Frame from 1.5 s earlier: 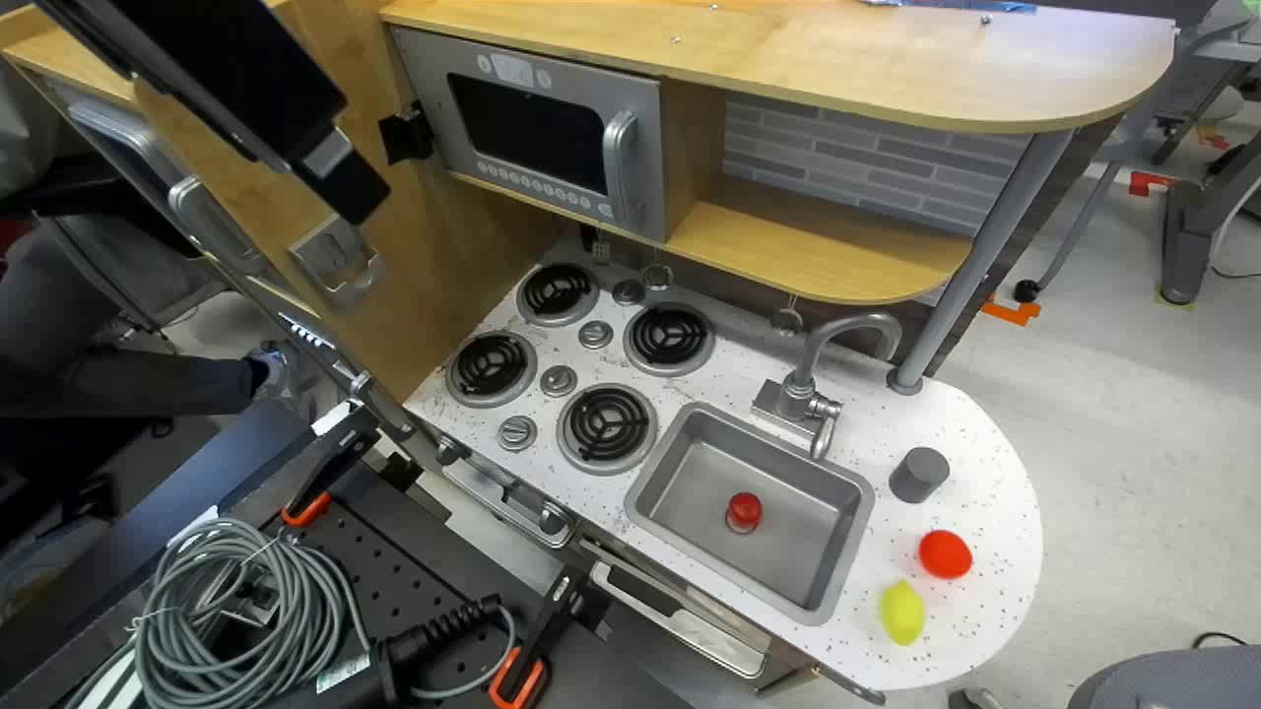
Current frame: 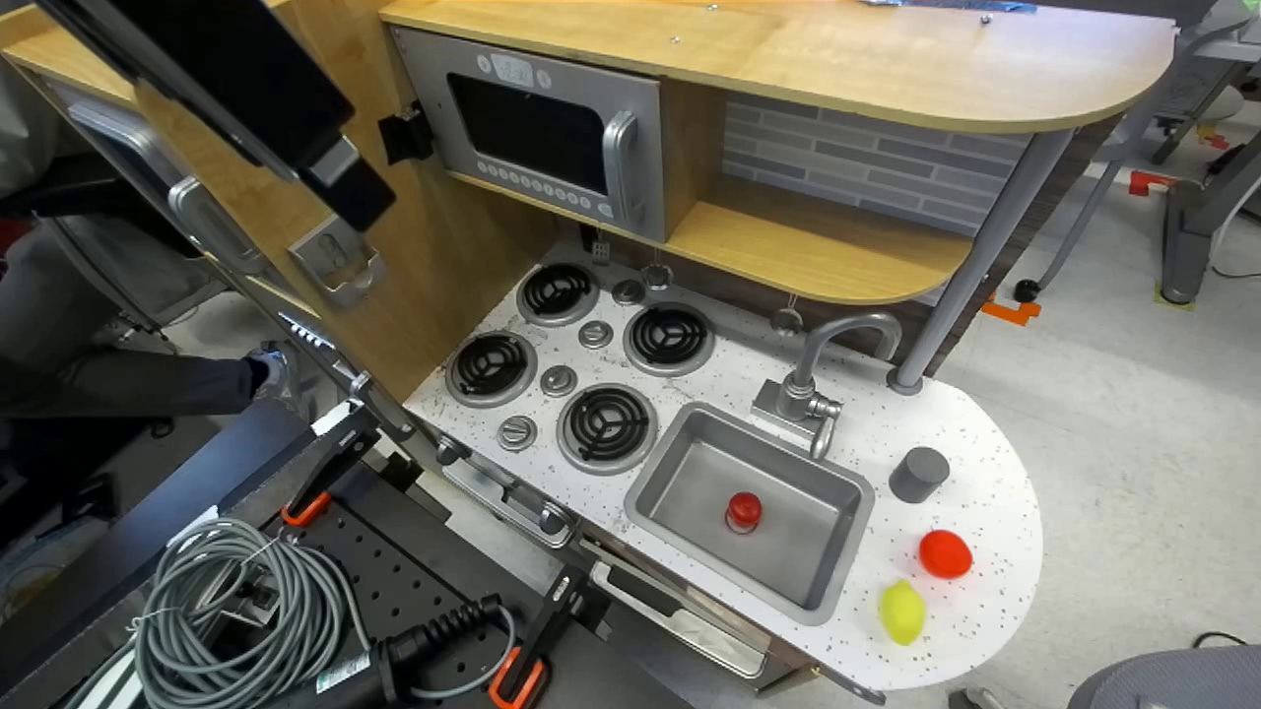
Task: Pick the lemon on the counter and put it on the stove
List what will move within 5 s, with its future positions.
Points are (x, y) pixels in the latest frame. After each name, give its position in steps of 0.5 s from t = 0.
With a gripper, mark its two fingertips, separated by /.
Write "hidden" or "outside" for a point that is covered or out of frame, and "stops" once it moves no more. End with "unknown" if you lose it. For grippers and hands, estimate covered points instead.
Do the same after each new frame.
robot gripper: (365, 225)/(390, 201) (553, 305)/(597, 268) (741, 385)/(804, 335) (856, 443)/(942, 402) (912, 489)/(1015, 472) (943, 547)/(1055, 553) (906, 574)/(1012, 598) (881, 584)/(979, 614) (860, 588)/(950, 620) (861, 589)/(916, 609) (873, 593)/(926, 614)

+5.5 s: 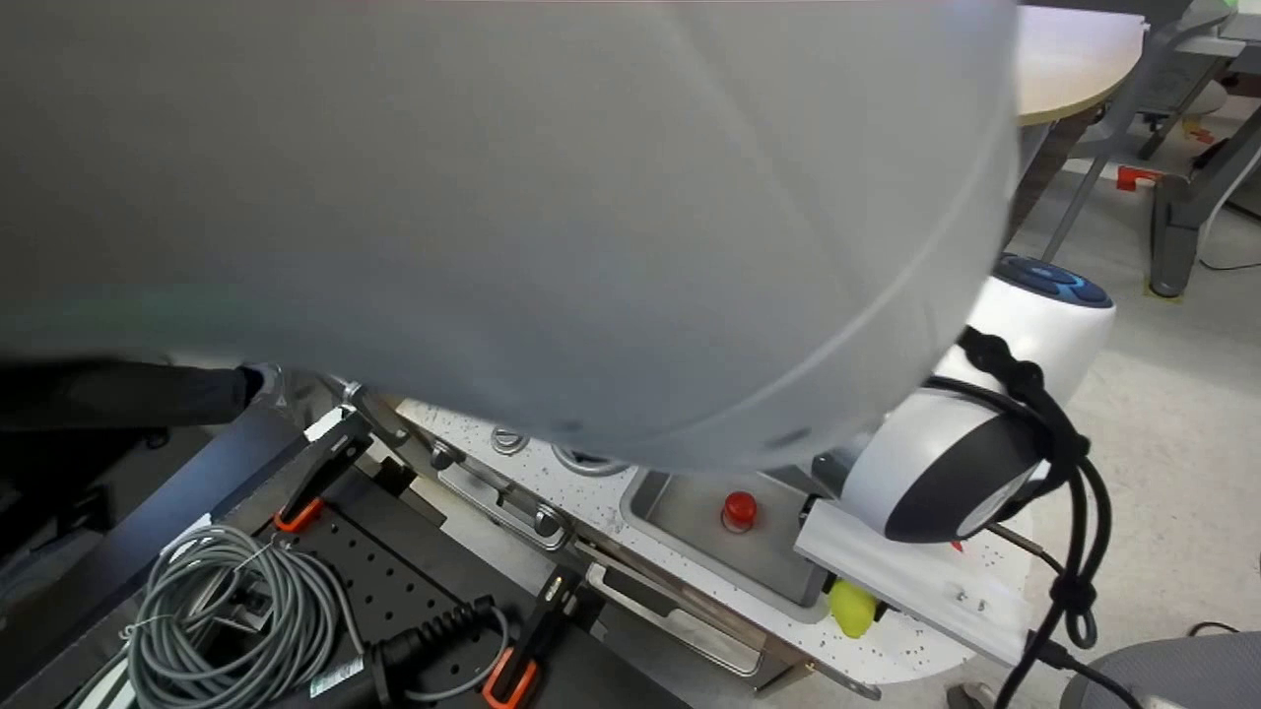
yellow lemon: (851, 605) (806, 573) hidden hidden hidden hidden (623, 425) hidden hidden hidden hidden
robot gripper: (827, 589)/(881, 613) (750, 541)/(798, 561) (676, 502)/(723, 514) (625, 477)/(674, 476) (601, 455)/(648, 443) (595, 448)/(641, 428) (597, 437)/(640, 412) (591, 438)/(642, 405) (585, 440)/(644, 399) (576, 438)/(650, 401) (583, 457)/(671, 439)

